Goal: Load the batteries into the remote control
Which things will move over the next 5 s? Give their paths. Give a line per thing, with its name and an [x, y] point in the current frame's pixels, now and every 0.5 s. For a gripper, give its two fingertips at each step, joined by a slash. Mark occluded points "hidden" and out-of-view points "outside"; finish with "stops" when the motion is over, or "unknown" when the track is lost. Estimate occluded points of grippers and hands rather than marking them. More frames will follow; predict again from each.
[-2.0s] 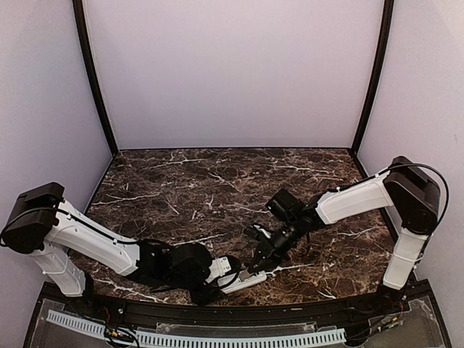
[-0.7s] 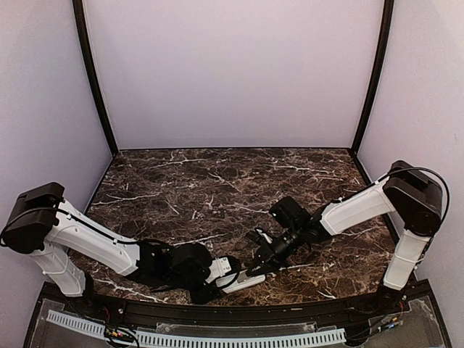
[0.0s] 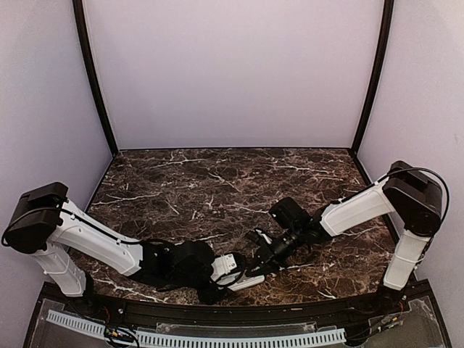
robot's left gripper: [228, 274]/[235, 295] [239, 270]/[243, 282] [242, 273]/[245, 283] [243, 274]/[246, 281] [242, 274]/[245, 281] stops
robot's right gripper: [248, 275]/[248, 275] [248, 275]/[248, 275] [247, 275]/[247, 275] [247, 275]/[247, 275] [246, 275]/[248, 276] [246, 273]/[251, 274] [252, 266]/[256, 266] [252, 269]/[254, 269] [252, 272]/[254, 272] [253, 273]/[253, 273] [253, 276]/[253, 276]

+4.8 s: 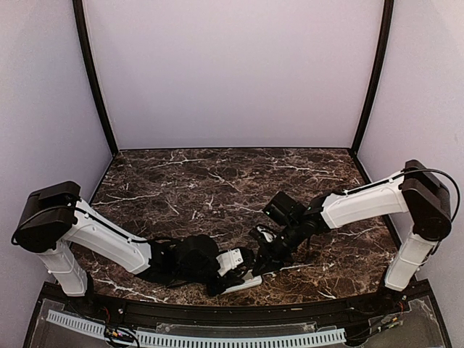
robot's left gripper: [240, 276]/[242, 283] [240, 276]/[242, 283] [240, 276]/[243, 285] [238, 274]/[242, 288] [233, 271]/[237, 286] [240, 279]/[241, 281] [244, 277]/[244, 277] [243, 280]/[243, 280] [243, 282]/[243, 282] [238, 282]/[238, 282] [208, 221]/[226, 248]
robot's right gripper: [253, 275]/[253, 275] [253, 275]/[253, 275] [253, 276]/[253, 276] [253, 276]/[253, 276] [253, 276]/[253, 276] [253, 276]/[253, 276] [253, 276]/[253, 276] [251, 276]/[253, 276] [249, 268]/[252, 268] [248, 277]/[248, 277] [235, 255]/[243, 252]

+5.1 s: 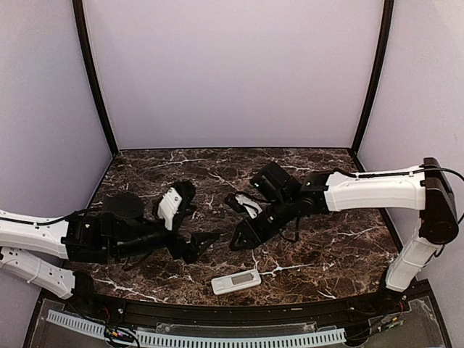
white remote control: [236, 281] [236, 281] [236, 282] [236, 278] [234, 247] [220, 188] [210, 167] [208, 167] [207, 167] [205, 179] [201, 202]
robot's left gripper: [196, 208]/[219, 234] [140, 184]/[167, 196] [150, 189]/[177, 206] [153, 191]/[180, 209] [159, 185]/[186, 205] [177, 173]/[193, 206] [201, 162]/[210, 192] [209, 168]/[215, 186] [211, 168]/[217, 186] [209, 172]/[218, 186] [189, 208]/[203, 212]
robot's right gripper: [231, 249]/[239, 245] [219, 301]/[217, 277] [228, 295]/[225, 273] [227, 291]/[226, 277] [222, 259]/[223, 244] [214, 171]/[216, 157] [203, 164]/[202, 150] [203, 163]/[201, 149] [201, 165]/[199, 151] [199, 169]/[203, 144] [227, 148]/[251, 136]

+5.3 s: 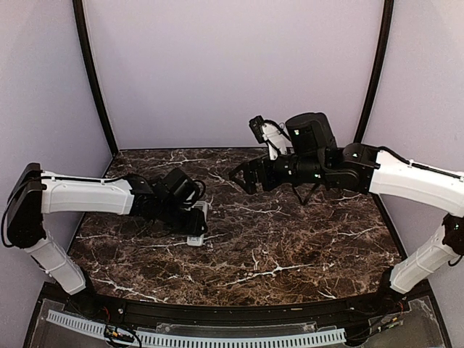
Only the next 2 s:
white remote control: [198, 223] [210, 235] stops
robot's left gripper: [192, 229]/[206, 230] [204, 240]/[218, 240] [199, 241]/[225, 240] [187, 206]/[215, 202] [104, 181]/[130, 172]
robot's right gripper: [231, 174]/[257, 163] [232, 179]/[258, 167] [232, 179]/[258, 167] [280, 168]/[306, 167] [354, 182]/[374, 191]

